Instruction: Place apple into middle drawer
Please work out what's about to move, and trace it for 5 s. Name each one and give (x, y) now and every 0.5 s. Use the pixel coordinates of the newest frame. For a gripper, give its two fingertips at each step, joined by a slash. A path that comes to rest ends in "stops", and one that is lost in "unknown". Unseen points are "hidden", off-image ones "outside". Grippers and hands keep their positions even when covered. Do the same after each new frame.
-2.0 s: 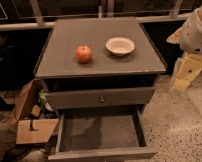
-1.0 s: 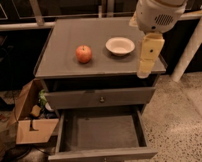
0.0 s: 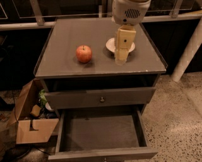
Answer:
white robot gripper with yellow fingers: (120, 64)/(114, 21) (113, 59)/(108, 19) (107, 55)/(103, 19) (102, 53)/(99, 19) (96, 50)/(95, 20) (92, 51)/(91, 22) (91, 52)/(92, 24) (88, 53)/(89, 26) (86, 55)/(86, 29) (84, 59)/(84, 33) (81, 63)/(82, 37)

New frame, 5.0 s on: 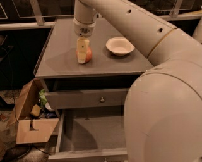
red apple: (84, 54) (84, 54) (84, 54) (84, 54) (84, 53) (85, 53) (90, 52) (94, 62) (96, 74) (98, 90) (98, 100)
white robot gripper with yellow fingers: (81, 63)/(82, 37) (83, 66)/(83, 40) (84, 68)/(85, 43) (84, 66)/(85, 46) (84, 63)/(85, 49) (85, 63)/(86, 49) (89, 63)/(90, 47) (93, 74)/(94, 57) (95, 87)/(96, 69) (96, 102)/(98, 85) (96, 113)/(98, 95)

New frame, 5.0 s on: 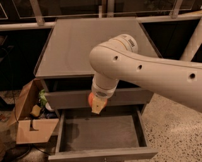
red apple: (98, 100) (98, 109) (99, 115) (99, 120) (99, 121) (99, 124) (98, 124) (97, 130) (98, 133) (100, 135) (101, 137)
white robot gripper with yellow fingers: (96, 113)/(98, 95) (95, 120)/(98, 104) (96, 127)/(99, 110) (96, 130)/(100, 115) (95, 131)/(99, 117) (94, 132)/(100, 119) (94, 133)/(100, 120) (92, 138)/(99, 126) (93, 140)/(100, 129) (94, 142)/(102, 132) (95, 143)/(104, 134)

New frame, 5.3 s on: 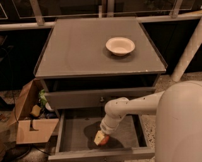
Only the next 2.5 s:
red apple: (103, 139) (104, 139) (105, 140) stops
white robot gripper with yellow fingers: (96, 144)/(105, 136) (97, 145)/(107, 137) (99, 145)/(108, 138) (99, 146)/(109, 138) stops

